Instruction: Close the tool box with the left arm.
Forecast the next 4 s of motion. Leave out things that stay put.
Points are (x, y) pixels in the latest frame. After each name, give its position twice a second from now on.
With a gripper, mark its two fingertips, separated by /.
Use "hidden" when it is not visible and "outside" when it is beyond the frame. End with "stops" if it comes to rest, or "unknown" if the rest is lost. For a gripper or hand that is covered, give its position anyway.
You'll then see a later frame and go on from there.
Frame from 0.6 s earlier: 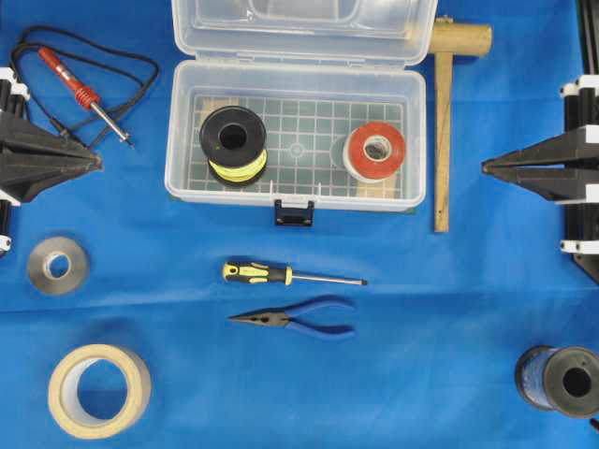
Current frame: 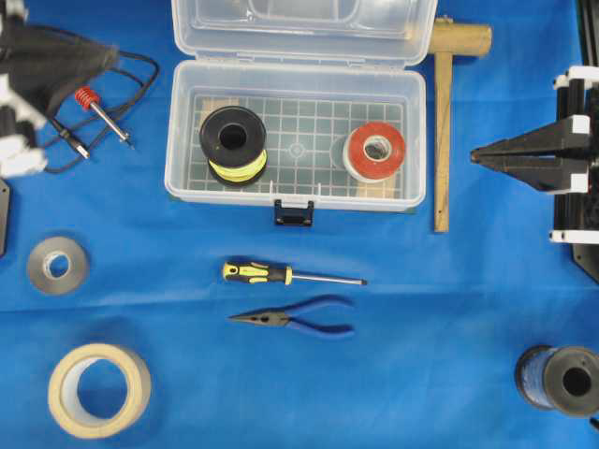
clear plastic tool box lid: (303, 17) (303, 17) (303, 17) (302, 17) (307, 20) (314, 46) (297, 116) stops
robot's left gripper: (110, 53)/(111, 60) outside outside outside outside (233, 60)/(247, 130) (207, 156)/(206, 231) (88, 109)/(74, 200) (47, 142)/(33, 221)
robot's right gripper: (518, 138)/(518, 125) (514, 142)/(513, 129) (504, 147)/(504, 134) (499, 149)/(499, 137) (499, 149)/(499, 136) (513, 140)/(512, 127) (524, 134)/(524, 121) stops

